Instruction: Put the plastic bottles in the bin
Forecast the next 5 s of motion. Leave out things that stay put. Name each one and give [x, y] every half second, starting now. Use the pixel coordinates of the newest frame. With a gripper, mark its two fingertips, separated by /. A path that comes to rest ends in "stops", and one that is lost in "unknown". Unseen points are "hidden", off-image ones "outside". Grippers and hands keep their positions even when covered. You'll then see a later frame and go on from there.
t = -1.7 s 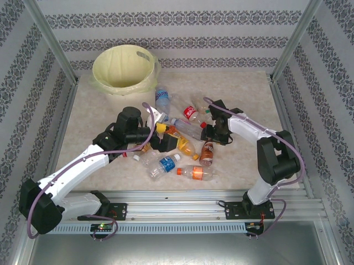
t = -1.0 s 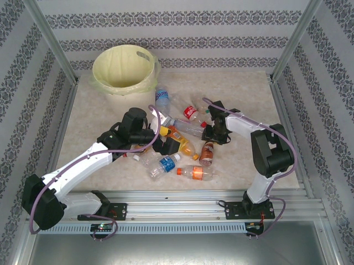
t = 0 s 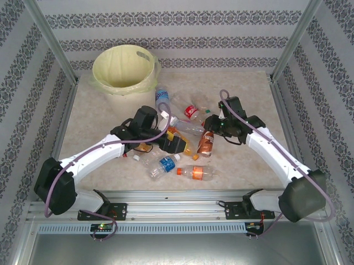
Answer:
brown coffee bottle: [206, 141] [199, 138] [193, 134] [190, 132] [186, 124] [163, 95] [140, 65] [131, 57] hidden hidden hidden
robot's left gripper: [177, 139]/[187, 146] [181, 139]/[191, 144] [184, 141]/[192, 144] [188, 142]/[192, 144] [186, 139]/[190, 141] [170, 107]/[176, 109] [134, 74]/[143, 74] [129, 70]/[138, 68] [127, 76]/[139, 74] [122, 74]/[142, 71] [123, 68]/[144, 68]
robot's right gripper: [206, 125]/[212, 127] [198, 124]/[204, 127] [196, 118]/[201, 121] [194, 119]/[199, 122] [200, 116]/[213, 123] [197, 126]/[212, 125] [193, 130]/[210, 128] [196, 135]/[213, 132] [196, 137]/[214, 134] [197, 137]/[216, 135] [203, 136]/[222, 136]

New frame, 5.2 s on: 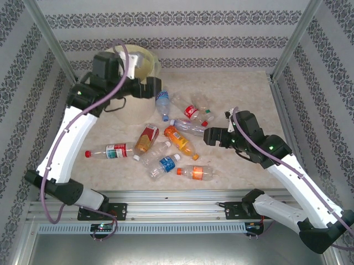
clear bottle with green cap: [203, 106] [203, 106] [203, 106] [203, 106] [203, 106] [203, 105] [204, 105] [206, 106] [202, 115] [190, 124] [185, 124]
robot's left gripper: [140, 80]/[160, 83] [171, 119]/[185, 130] [171, 121]/[184, 133] [172, 121]/[185, 133] [174, 123]/[186, 135] [174, 124]/[187, 136] [175, 126]/[188, 137] [176, 127]/[190, 136] [175, 122]/[187, 121] [177, 122]/[188, 120] [177, 121]/[186, 117]
robot's right gripper: [207, 134]/[227, 135] [215, 128]/[234, 132] [207, 122]/[222, 124] [206, 117]/[217, 115] [204, 115]/[214, 113] [204, 117]/[214, 115] [205, 118]/[213, 117] [209, 121]/[216, 120] [205, 131]/[212, 130] [189, 140]/[196, 139] [184, 142]/[190, 141]

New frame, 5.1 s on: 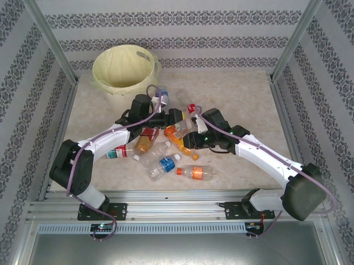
clear bottle with green cap: [184, 125] [181, 123] [183, 110] [157, 75] [132, 62] [132, 76] hidden hidden hidden hidden hidden
robot's left gripper: [177, 121]/[185, 117] [178, 120]/[183, 117] [174, 104]/[181, 103] [152, 67]/[161, 66] [115, 54]/[124, 48] [111, 63]/[127, 53] [110, 67]/[128, 62] [136, 108]/[150, 112] [147, 122]/[160, 128] stops
robot's right gripper: [184, 143]/[190, 142] [182, 143]/[189, 143] [188, 139]/[204, 136] [196, 136]/[213, 135] [196, 136]/[214, 135] [198, 140]/[216, 140] [200, 157]/[217, 157] [200, 163]/[218, 170] [195, 171]/[213, 181] [190, 167]/[204, 181] [195, 160]/[205, 175]

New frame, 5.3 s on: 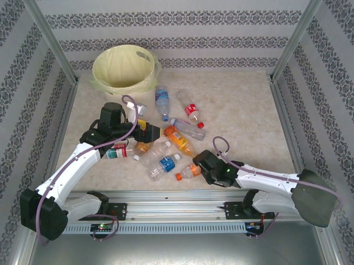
clear bottle with orange label and cap: [194, 170] [194, 169] [197, 164] [197, 158] [192, 153] [192, 149] [184, 130] [162, 103] [140, 76] [128, 65] [131, 79]
robot's left gripper: [149, 124]/[162, 131] [151, 126]/[163, 132] [165, 137]/[176, 146] [182, 153]/[192, 164] [189, 155]/[195, 161] [189, 152]/[195, 157] [179, 132]/[186, 136] [145, 81]/[155, 82] [118, 62]/[128, 59] [121, 71]/[131, 69] [119, 73]/[134, 71]
robot's right gripper: [197, 161]/[205, 173] [198, 161]/[204, 170] [205, 155]/[212, 163] [200, 147]/[207, 153] [196, 144]/[203, 148] [193, 141]/[206, 148] [199, 138]/[211, 140] [190, 130]/[205, 125] [187, 131]/[203, 127] [188, 134]/[206, 132] [183, 145]/[200, 141]

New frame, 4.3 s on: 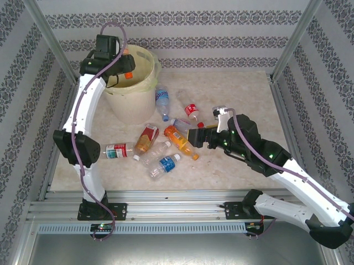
clear bottle with orange label and cap: [127, 60] [130, 74] [132, 82] stops
clear bottle with blue label and white cap: [164, 166] [164, 166] [164, 166] [164, 166] [164, 166] [164, 167] [165, 168] [166, 169] [168, 170] [170, 170] [161, 139]
robot's left gripper: [120, 65]/[129, 63] [120, 74]/[132, 72] [116, 70]/[136, 66] [116, 82]/[138, 84] [149, 135]/[163, 146] [160, 154]/[170, 165] [158, 161]/[169, 171] [157, 168]/[168, 179] [156, 173]/[167, 181] [159, 174]/[167, 180] [169, 159]/[178, 165]
robot's right gripper: [188, 132]/[206, 129] [186, 140]/[203, 137] [182, 150]/[198, 146] [174, 154]/[191, 152] [183, 155]/[198, 150] [188, 156]/[204, 152] [190, 157]/[206, 154] [190, 158]/[206, 155] [191, 159]/[207, 156] [192, 159]/[208, 156] [196, 150]/[211, 146]

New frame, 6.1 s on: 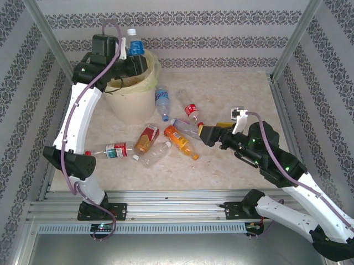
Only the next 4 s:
clear bottle with blue label and white cap: [136, 54] [128, 58] [136, 75] [139, 77] stops
robot's left gripper: [133, 67]/[144, 64] [122, 70]/[133, 67] [119, 75]/[134, 71] [112, 70]/[131, 67] [111, 98]/[133, 101] [144, 137]/[160, 148] [148, 147]/[162, 157] [146, 152]/[159, 161] [143, 159]/[157, 167]
robot's right gripper: [200, 127]/[216, 125] [202, 127]/[218, 126] [201, 128]/[217, 127] [199, 131]/[215, 129] [196, 140]/[211, 138] [193, 142]/[210, 141] [195, 146]/[212, 145] stops

